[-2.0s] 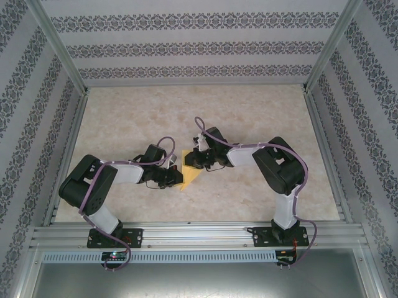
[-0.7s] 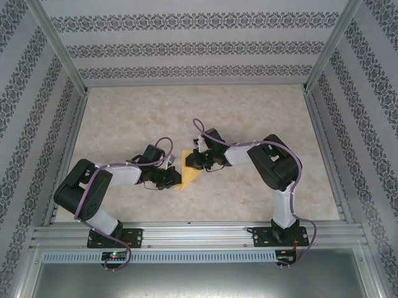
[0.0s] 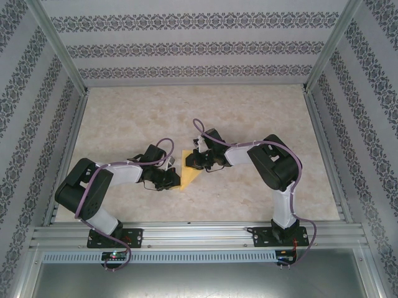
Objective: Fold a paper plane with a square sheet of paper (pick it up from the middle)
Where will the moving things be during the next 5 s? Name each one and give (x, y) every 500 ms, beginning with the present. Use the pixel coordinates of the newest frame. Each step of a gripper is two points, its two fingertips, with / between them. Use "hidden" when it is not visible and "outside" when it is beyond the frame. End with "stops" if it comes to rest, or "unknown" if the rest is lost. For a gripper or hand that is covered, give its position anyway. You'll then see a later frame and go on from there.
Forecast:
robot's left gripper: (181, 186)/(181, 186) (179, 185)/(182, 184) (185, 174)/(186, 174) (186, 183)/(187, 182) (183, 187)/(184, 186) (190, 175)/(191, 174) (187, 184)/(188, 183) (186, 194)/(188, 194) (181, 192)/(182, 192) (183, 181)/(184, 180) (187, 179)/(188, 178)

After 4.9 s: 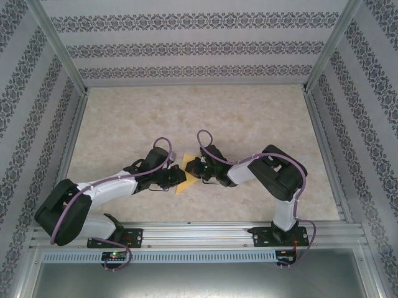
robot's left gripper: (185, 179)/(186, 179) (187, 184)/(188, 183) (180, 193)/(181, 193) (171, 191)/(174, 189) (184, 183)/(186, 182) (183, 185)/(183, 185) stops
robot's right gripper: (186, 169)/(187, 169) (187, 169)/(187, 169) (187, 170)/(188, 171) (187, 170)/(188, 170) (187, 170)/(188, 170) (190, 167)/(191, 167) (185, 172)/(185, 172) (199, 159)/(199, 159) (208, 150)/(209, 150) (190, 169)/(191, 169) (207, 153)/(208, 153)

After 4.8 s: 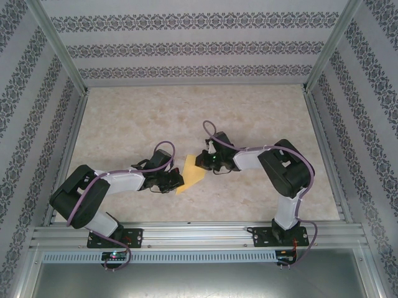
yellow folded paper: (193, 171) (191, 172) (190, 172) (190, 172) (191, 172) (191, 172) (189, 171) (187, 169) stops
robot's left gripper: (182, 184)/(182, 184) (180, 186)/(182, 185) (176, 172)/(182, 170) (176, 174)/(183, 174) (175, 178)/(180, 177) (176, 178)/(180, 178) (176, 178)/(180, 178) (176, 178)/(180, 178) (176, 178)/(180, 178) (175, 179)/(179, 178) (165, 162)/(171, 160)
robot's right gripper: (196, 164)/(197, 164) (209, 149)/(211, 150) (204, 171)/(211, 174) (200, 174)/(208, 178) (198, 176)/(205, 180) (196, 174)/(203, 179) (194, 172)/(200, 176) (185, 165)/(191, 170) (183, 165)/(189, 170) (183, 168)/(185, 169) (206, 140)/(207, 140)

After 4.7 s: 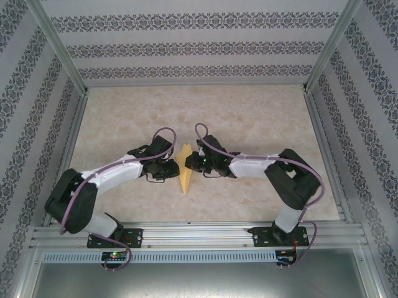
yellow folded paper: (185, 166) (186, 168) (187, 171) (188, 173) (189, 173) (193, 171) (193, 171) (193, 171) (194, 171) (196, 171) (195, 168)
robot's left gripper: (173, 174)/(177, 173) (158, 160)/(164, 157) (139, 167)/(146, 162) (145, 168)/(153, 162) (162, 172)/(170, 168) (170, 174)/(178, 170) (178, 173)/(186, 169) (184, 170)/(191, 166) (187, 167)/(193, 164) (190, 165)/(191, 164) (189, 164)/(189, 164)
robot's right gripper: (186, 164)/(187, 164) (220, 143)/(221, 143) (191, 171)/(200, 166) (192, 163)/(196, 163) (195, 176)/(197, 177) (198, 178)/(200, 179) (198, 178)/(200, 179) (198, 178)/(200, 179) (198, 178)/(200, 179) (197, 177)/(200, 179) (196, 178)/(204, 175)

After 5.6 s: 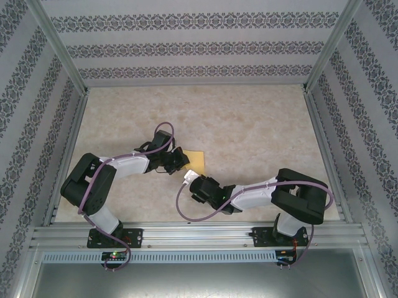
yellow folded paper: (195, 167) (194, 166) (192, 167) (189, 168) (190, 168) (191, 169) (191, 169) (190, 169) stops
robot's left gripper: (189, 163)/(189, 163) (188, 163)/(189, 163) (188, 163)/(189, 162) (174, 160)/(181, 156) (171, 164)/(177, 160) (187, 168)/(192, 165) (188, 166)/(193, 163) (174, 165)/(186, 158) (168, 169)/(183, 158) (171, 167)/(186, 155) (172, 168)/(187, 156)
robot's right gripper: (194, 185)/(199, 179) (195, 180)/(196, 179) (196, 178)/(196, 178) (195, 178)/(195, 178) (193, 177)/(194, 177) (195, 177)/(195, 177) (194, 177)/(195, 177) stops

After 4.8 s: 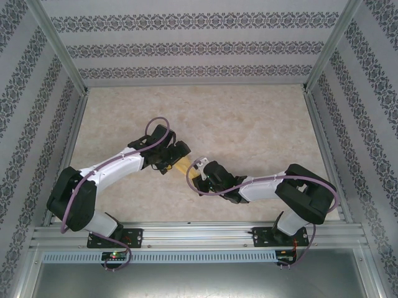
yellow folded paper: (187, 169) (186, 170) (185, 169) (183, 166) (182, 168) (182, 169) (179, 170) (177, 170) (181, 169) stops
robot's left gripper: (172, 166)/(187, 154) (176, 170)/(185, 162) (179, 167)/(180, 166) (179, 167)/(180, 167) (179, 167)/(180, 167) (179, 167)/(179, 167) (178, 168)/(180, 166) (163, 160)/(171, 153) (163, 172)/(169, 167) (180, 168)/(185, 164) (184, 163)/(184, 163)
robot's right gripper: (194, 179)/(194, 179) (191, 181)/(191, 181) (190, 182)/(194, 178) (187, 184)/(190, 180) (187, 181)/(190, 176) (187, 178)/(188, 176) (188, 177)/(188, 177) (185, 180)/(185, 180) (186, 176)/(186, 176) stops

